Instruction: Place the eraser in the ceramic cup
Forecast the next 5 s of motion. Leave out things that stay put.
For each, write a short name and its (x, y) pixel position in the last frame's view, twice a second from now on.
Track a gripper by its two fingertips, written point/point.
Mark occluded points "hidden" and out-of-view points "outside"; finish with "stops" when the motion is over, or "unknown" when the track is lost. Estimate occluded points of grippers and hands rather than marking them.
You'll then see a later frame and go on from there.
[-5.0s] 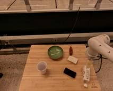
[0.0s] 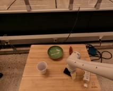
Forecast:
robot's right gripper: (73, 77)/(67, 67) (72, 76)/(67, 68) (70, 73)/(69, 71) (69, 71)/(68, 70) (68, 69)/(67, 68) (69, 71)/(65, 66) (72, 74)/(64, 63) (73, 74)/(65, 63) (73, 76)/(64, 66) (72, 77)/(63, 67) (72, 77)/(63, 68)

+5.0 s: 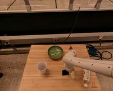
black rectangular eraser: (68, 72) (66, 71) (64, 70) (62, 69) (60, 68) (58, 67) (56, 66) (54, 65) (52, 63) (50, 62) (48, 61)
robot's right gripper: (72, 77)/(63, 68) (72, 76)/(63, 68) (70, 75)/(64, 69) (68, 72)/(67, 71) (68, 68)/(67, 68) (66, 65)/(65, 64) (61, 62)/(60, 62) (56, 61)/(55, 61) (51, 61)/(50, 60) (49, 60)/(48, 60) (48, 61)/(47, 61)

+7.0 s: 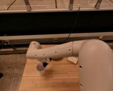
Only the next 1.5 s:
black rectangular eraser: (47, 62) (47, 63) (46, 62) (43, 65)
translucent white cup: (41, 68) (40, 70) (37, 71) (37, 71)
robot's right gripper: (47, 62)/(46, 62) (47, 62)/(46, 62) (46, 61)/(45, 61) (43, 64)/(43, 64)

